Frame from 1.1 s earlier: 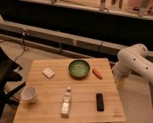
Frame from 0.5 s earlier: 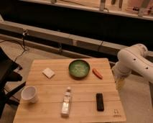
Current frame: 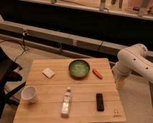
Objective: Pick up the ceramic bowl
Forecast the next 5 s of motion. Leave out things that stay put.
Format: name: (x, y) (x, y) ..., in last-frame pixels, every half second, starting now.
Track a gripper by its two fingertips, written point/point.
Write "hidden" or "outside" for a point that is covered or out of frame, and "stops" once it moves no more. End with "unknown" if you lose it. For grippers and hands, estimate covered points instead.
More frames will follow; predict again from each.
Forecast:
robot's right gripper: (118, 89)/(113, 71) (118, 89)/(113, 71) (117, 89)/(112, 71) (117, 88)/(112, 71) (116, 88)/(111, 71) (115, 89)/(111, 72) (114, 89)/(110, 72) (114, 89)/(109, 72) (113, 89)/(109, 72) (113, 89)/(108, 72) (110, 87)/(105, 70)

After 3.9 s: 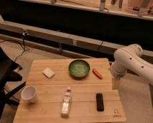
robot's right gripper: (113, 89)/(109, 72) (113, 89)/(108, 72) (112, 88)/(107, 71) (104, 81)/(98, 65) (99, 76)/(92, 61) (95, 77)/(87, 62) (92, 77)/(83, 63) (92, 77)/(83, 63) (91, 77)/(82, 64) (91, 78)/(82, 65) (90, 79)/(82, 66)

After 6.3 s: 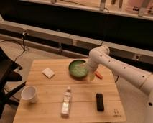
robot's right gripper: (90, 80)/(81, 68) (89, 81)/(81, 69) (89, 82)/(81, 69) (89, 82)/(80, 70) (89, 83)/(80, 71) (89, 83)/(80, 71) (87, 82)/(81, 73) (86, 80)/(82, 74) (85, 78)/(84, 76) (87, 80)/(80, 72) (89, 80)/(79, 68)

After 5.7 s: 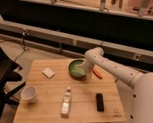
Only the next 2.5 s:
robot's right gripper: (88, 80)/(78, 69) (85, 79)/(81, 74) (84, 78)/(82, 75) (85, 77)/(82, 75) (85, 75)/(82, 72) (85, 74)/(82, 71)

